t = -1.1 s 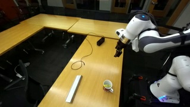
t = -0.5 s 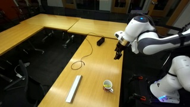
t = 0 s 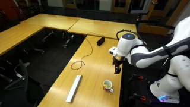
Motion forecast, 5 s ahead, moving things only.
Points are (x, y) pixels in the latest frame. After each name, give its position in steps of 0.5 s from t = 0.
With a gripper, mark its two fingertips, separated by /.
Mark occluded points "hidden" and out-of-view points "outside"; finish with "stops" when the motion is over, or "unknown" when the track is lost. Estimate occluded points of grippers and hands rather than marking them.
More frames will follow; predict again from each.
gripper: (113, 65)/(115, 73) (110, 74)/(113, 82) (109, 75)/(113, 83) (110, 80)/(113, 86) (108, 83)/(110, 86) (106, 84)/(108, 88) (106, 85)/(107, 87) (104, 82)/(105, 84) (109, 70)/(109, 71) (109, 71)/(110, 72) (107, 69)/(108, 71)

